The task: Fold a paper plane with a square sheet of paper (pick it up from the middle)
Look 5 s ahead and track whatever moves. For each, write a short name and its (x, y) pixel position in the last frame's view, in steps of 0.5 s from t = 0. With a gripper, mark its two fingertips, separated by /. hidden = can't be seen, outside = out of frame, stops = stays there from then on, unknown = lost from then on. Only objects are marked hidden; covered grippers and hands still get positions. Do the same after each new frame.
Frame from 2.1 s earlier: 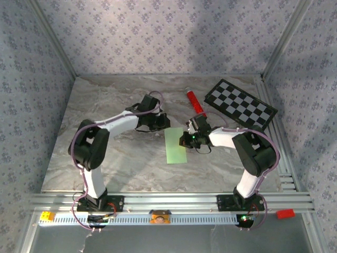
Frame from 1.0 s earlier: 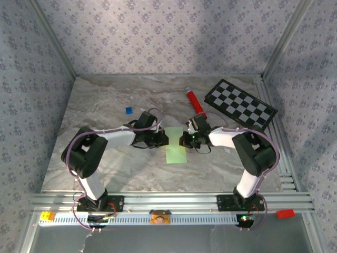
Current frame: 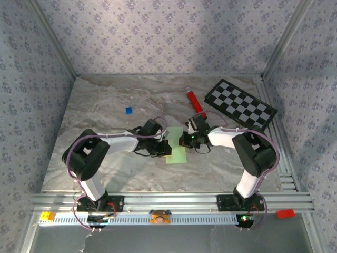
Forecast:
robot's left gripper: (171, 154)/(171, 154) (170, 161)/(171, 161) (170, 133)/(171, 133) (170, 137)/(171, 136) (168, 138)/(169, 138) (168, 138)/(169, 138) (170, 137)/(171, 136) (170, 135)/(172, 134) (165, 126)/(171, 126) (164, 133)/(170, 135) (175, 152)/(181, 158)
robot's right gripper: (181, 145)/(181, 145) (181, 145)/(181, 145) (181, 143)/(184, 144) (186, 154)/(190, 156) (184, 159)/(190, 161) (181, 155)/(185, 157) (177, 147)/(181, 150) (179, 145)/(181, 147) (182, 148)/(183, 149) (183, 147)/(184, 148) (183, 146)/(184, 146)

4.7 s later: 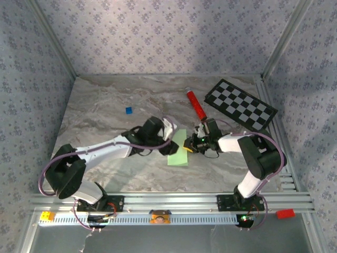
robot's left gripper: (172, 143)/(177, 147) (178, 156)/(185, 165) (181, 157)/(186, 168) (183, 158)/(186, 162) (184, 160)/(184, 160) (182, 153)/(182, 153) (180, 154)/(180, 154) (180, 153)/(180, 153) (180, 150)/(180, 150) stops
robot's right gripper: (183, 146)/(184, 147) (183, 146)/(184, 147) (183, 146)/(184, 146) (183, 146)/(184, 147) (185, 145)/(187, 147) (196, 141)/(199, 143) (192, 153)/(193, 154) (184, 160)/(185, 160) (186, 157)/(186, 157) (183, 153)/(184, 154) (185, 156)/(185, 156)

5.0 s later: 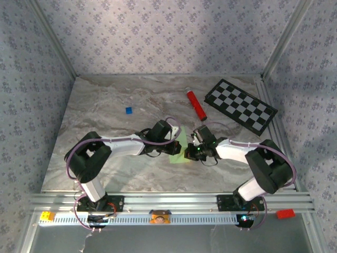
robot's left gripper: (180, 150)/(180, 150) (177, 147)/(177, 147) (175, 147)/(175, 147) stops

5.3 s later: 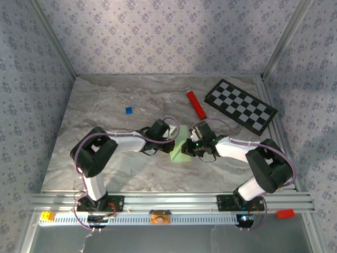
robot's right gripper: (181, 152)/(182, 152) (176, 148)/(176, 148) (175, 149)/(175, 149) (177, 149)/(177, 149) (180, 147)/(180, 147) (183, 141)/(183, 141) (186, 143)/(186, 143) (178, 145)/(179, 145) (185, 144)/(185, 144) (190, 141)/(190, 141) (181, 142)/(181, 142)

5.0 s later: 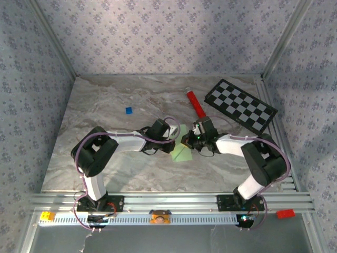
robot's left gripper: (173, 146)/(173, 146) (173, 146)/(173, 146) (165, 141)/(170, 143) (174, 151)/(175, 151) (179, 154)/(179, 154) (176, 156)/(177, 156) (175, 158)/(175, 158) (170, 162)/(171, 162) (176, 152)/(176, 152) (175, 155)/(175, 155) (174, 156)/(174, 156)

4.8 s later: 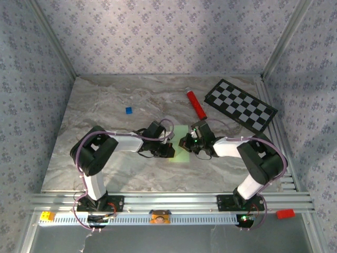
robot's left gripper: (174, 156)/(174, 156) (174, 157)/(174, 157) (174, 157)/(174, 157) (174, 157)/(174, 157) (173, 154)/(173, 154) (181, 151)/(181, 151) (178, 155)/(178, 155) (171, 159)/(172, 159) (164, 161)/(165, 162) (171, 156)/(173, 156) (173, 157)/(173, 157)
robot's right gripper: (179, 145)/(179, 145) (182, 146)/(182, 146) (190, 140)/(191, 140) (183, 145)/(183, 146) stops

